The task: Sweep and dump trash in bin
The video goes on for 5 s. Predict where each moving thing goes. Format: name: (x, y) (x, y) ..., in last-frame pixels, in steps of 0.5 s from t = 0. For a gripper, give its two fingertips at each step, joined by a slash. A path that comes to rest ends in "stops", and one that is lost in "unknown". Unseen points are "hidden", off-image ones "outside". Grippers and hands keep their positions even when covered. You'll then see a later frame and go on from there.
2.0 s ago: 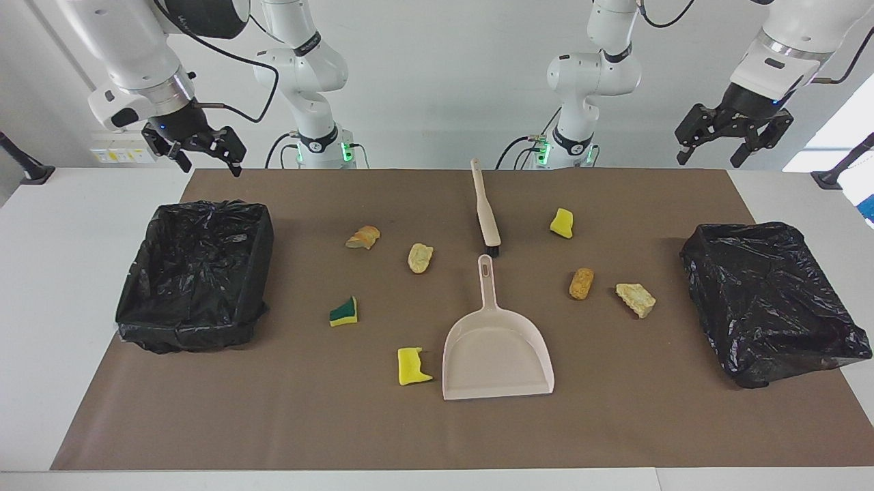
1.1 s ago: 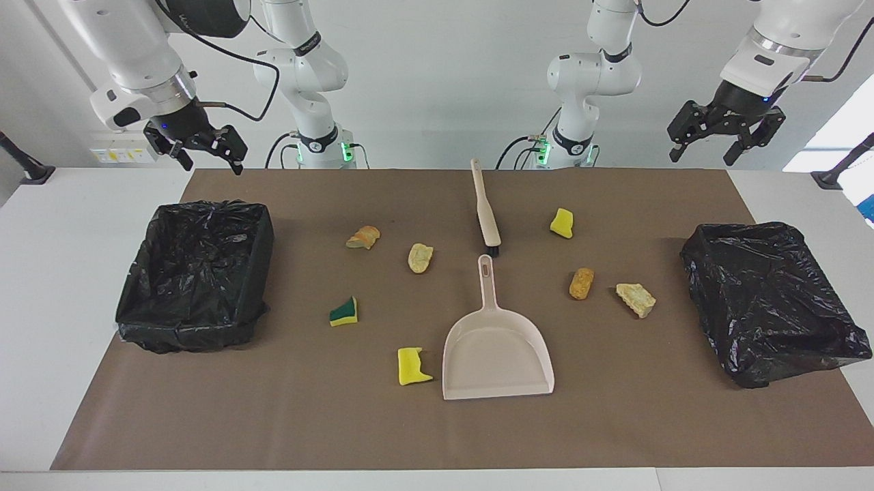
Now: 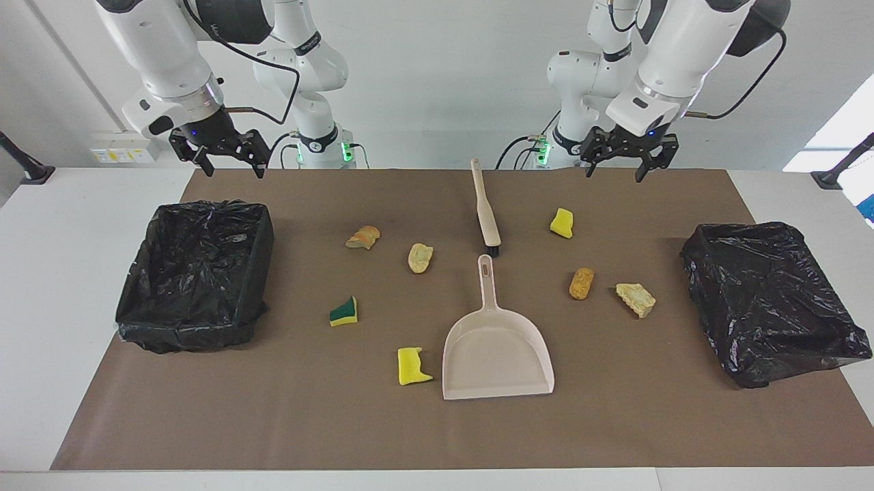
beige hand brush: (486, 213) (486, 213) (481, 215) (476, 218) (487, 223) (548, 235) (610, 247) (646, 255) (662, 270) stops
robot's left gripper: (544, 184)/(586, 188) (501, 189)/(537, 190) (467, 180)/(499, 184) (468, 184)/(492, 186) (473, 191)/(482, 192) (516, 193)/(526, 193) (589, 217)/(599, 214) (638, 235)/(648, 232) (636, 243)/(645, 239) stops
robot's right gripper: (229, 201)/(275, 201) (275, 240)/(320, 234) (310, 243)/(355, 238) (339, 264)/(382, 260) (344, 267)/(387, 264) (344, 270)/(387, 266) (362, 273)/(404, 268) (420, 281)/(460, 278) (462, 293)/(498, 289) (477, 292)/(499, 288) (479, 292)/(492, 290)

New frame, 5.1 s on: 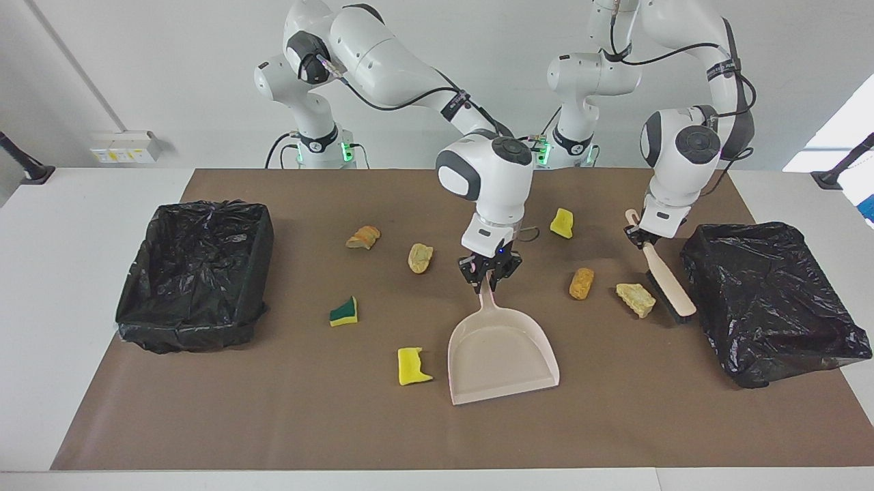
beige hand brush: (664, 273) (661, 273) (661, 273) (659, 273) (637, 277) (594, 275) (558, 269) (523, 264) (530, 253) (553, 226) (569, 206)
beige dustpan: (500, 344) (492, 344) (480, 328) (464, 301) (466, 277) stops
small brown bread roll: (582, 282) (582, 282) (582, 282) (582, 282) (576, 281) (554, 277) (512, 261) (472, 244) stops
large striped croissant piece: (635, 299) (635, 299) (635, 299) (634, 298) (617, 294) (575, 285) (520, 278) (465, 271) stops
robot's left gripper: (640, 245)/(650, 241) (641, 244)/(651, 241) (642, 244)/(652, 241) (642, 244)/(652, 242) (625, 244)/(636, 243) (582, 240)/(592, 240) (541, 236)/(551, 236) (512, 231)/(522, 231) (517, 216)/(526, 214) (538, 194)/(546, 189) (540, 181)/(547, 175)
robot's right gripper: (477, 291)/(490, 290) (455, 294)/(469, 290) (430, 294)/(441, 286) (420, 273)/(425, 262) (423, 265)/(423, 253) (425, 273)/(425, 262) stops

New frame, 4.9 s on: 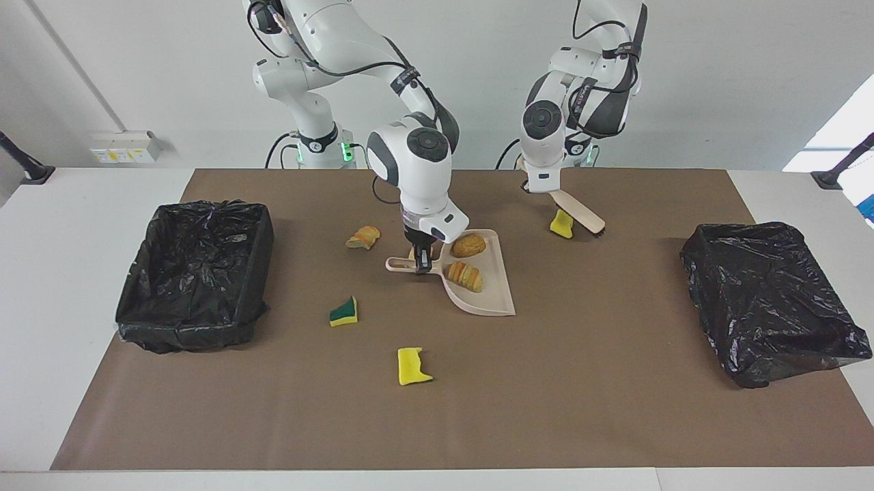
beige hand brush: (569, 206) (562, 206) (541, 241) (517, 263) (512, 256) (525, 243) (515, 228) (486, 197) (479, 198) stops
beige dustpan: (467, 271) (467, 271) (469, 274) (473, 277) (473, 278) (468, 279) (454, 280) (381, 267) (284, 241) (233, 232) (142, 233)
yellow and green sponge piece: (561, 222) (563, 226) (537, 264) (502, 291) (486, 293) (486, 297) (473, 301) (399, 292) (305, 268) (258, 256) (194, 271)
small brown bread roll: (468, 245) (468, 245) (471, 248) (476, 252) (477, 253) (474, 254) (462, 253) (398, 237) (306, 214) (256, 206) (182, 215)
large striped croissant piece: (464, 277) (464, 277) (466, 278) (470, 280) (468, 281) (463, 283) (451, 284) (378, 271) (284, 248) (234, 241) (159, 247)
robot's left gripper: (540, 183)/(547, 177) (534, 189)/(540, 183) (518, 225)/(526, 220) (496, 236)/(506, 235) (500, 223)/(510, 222) (515, 210)/(525, 209) (496, 187)/(505, 186) (475, 169)/(484, 169) (469, 171)/(477, 170) (469, 171)/(479, 170) (468, 175)/(490, 173)
robot's right gripper: (421, 274)/(420, 263) (421, 274)/(419, 263) (420, 274)/(419, 263) (429, 281)/(428, 272) (427, 279)/(426, 269) (422, 279)/(421, 269) (392, 276)/(392, 265) (320, 262)/(323, 249) (222, 243)/(225, 230) (121, 227)/(124, 214) (66, 215)/(71, 202)

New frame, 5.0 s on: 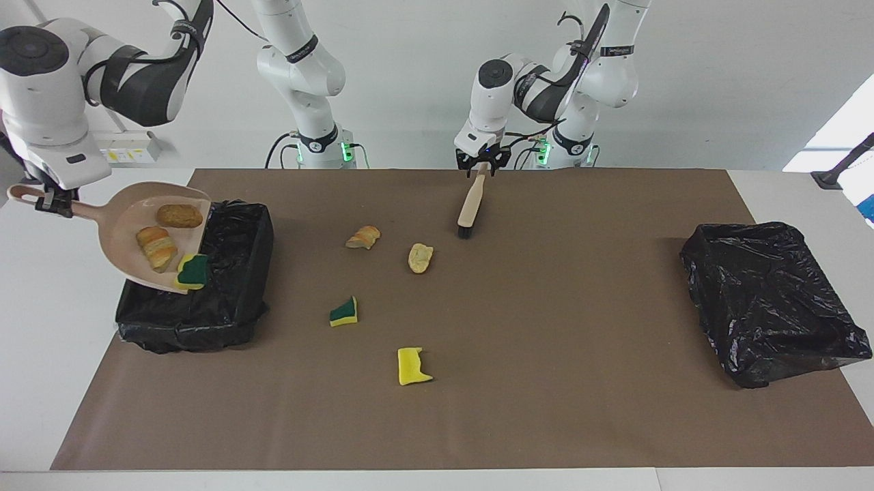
beige dustpan: (138, 233) (142, 237) (137, 232) (128, 226) (165, 239) (244, 269) (316, 290) (385, 321) (423, 327) (475, 333) (481, 326)
yellow and green sponge piece: (191, 271) (216, 288) (216, 288) (213, 289) (213, 289) hidden (213, 289) stops
small brown bread roll: (179, 215) (229, 259) (239, 261) (239, 261) (239, 261) hidden (239, 261) stops
large striped croissant piece: (156, 247) (197, 290) (196, 293) (186, 299) stops
robot's left gripper: (467, 175)/(490, 173) (491, 190)/(528, 190) (579, 171)/(625, 174) (659, 143)/(711, 144) (688, 148)/(740, 149) (684, 151)/(736, 155) stops
robot's right gripper: (64, 215)/(70, 201) (74, 208)/(82, 195) (69, 201)/(77, 187) (57, 190)/(66, 177) (106, 207)/(116, 196) (185, 222)/(199, 213) (285, 242)/(300, 236) (377, 275)/(392, 271) (447, 280)/(461, 278) (460, 281)/(474, 281) (473, 270)/(486, 270)

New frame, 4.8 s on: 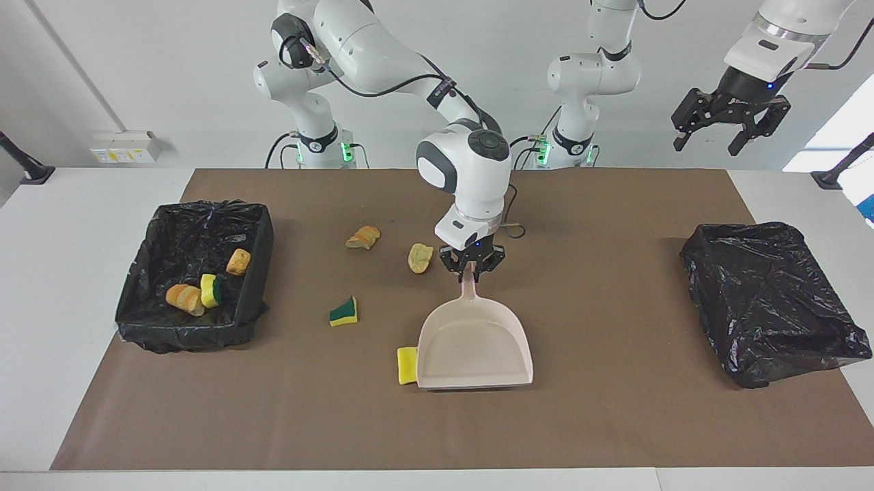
beige dustpan: (474, 333) (491, 316) (497, 310) (497, 310) (497, 310) (497, 310) (497, 310) (501, 310) (514, 306) (530, 299) (531, 289)
robot's left gripper: (680, 149)/(732, 153) (680, 151)/(731, 154) (676, 160)/(727, 164) (625, 211)/(676, 219) (542, 254)/(587, 264) (485, 271)/(524, 277) (472, 268)/(507, 273) (489, 268)/(502, 270) (534, 260)/(547, 264) (572, 260)/(580, 270) (575, 258)/(581, 269)
robot's right gripper: (467, 276)/(481, 276) (475, 259)/(493, 258) (461, 240)/(499, 243) (464, 195)/(498, 202) (463, 166)/(494, 172) (458, 163)/(486, 168) (463, 164)/(490, 169) (465, 166)/(487, 170) (469, 168)/(487, 171) (474, 169)/(482, 171) (472, 165)/(481, 166)

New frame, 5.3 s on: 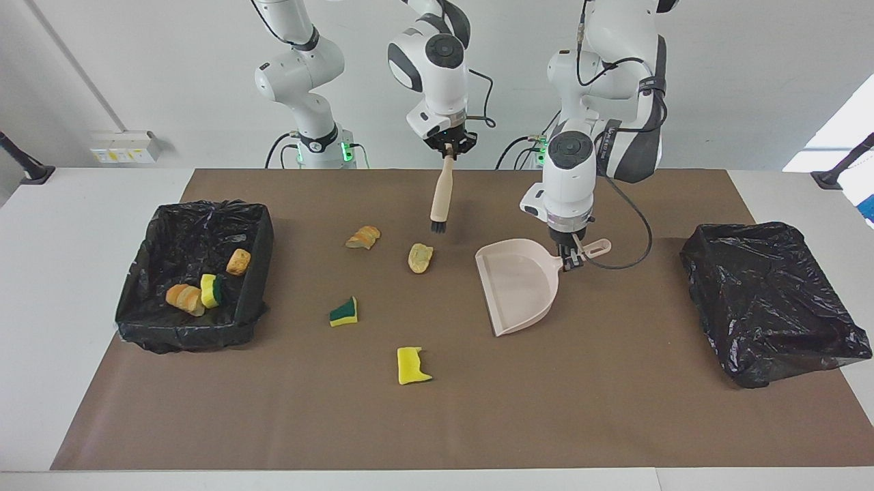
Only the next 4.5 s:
beige hand brush: (442, 188) (407, 202) (364, 213) (337, 218) (367, 229) (430, 246) (464, 252) (476, 243) (416, 258) (357, 282)
small golden croissant piece: (363, 237) (363, 237) (363, 237) (363, 237) (386, 243) (443, 256) (483, 265) (498, 265) stops
pale bread piece: (421, 258) (421, 258) (421, 258) (421, 258) (421, 258) (451, 274) (479, 284) (502, 292) (512, 294) (516, 295)
robot's right gripper: (450, 158)/(459, 159) (407, 168)/(417, 169) (362, 181)/(371, 184) (345, 182)/(354, 185) (371, 195)/(379, 196) (434, 215)/(442, 216) (481, 218)/(490, 218) (471, 208)/(480, 207) (410, 214)/(420, 213) (335, 258)/(346, 258)

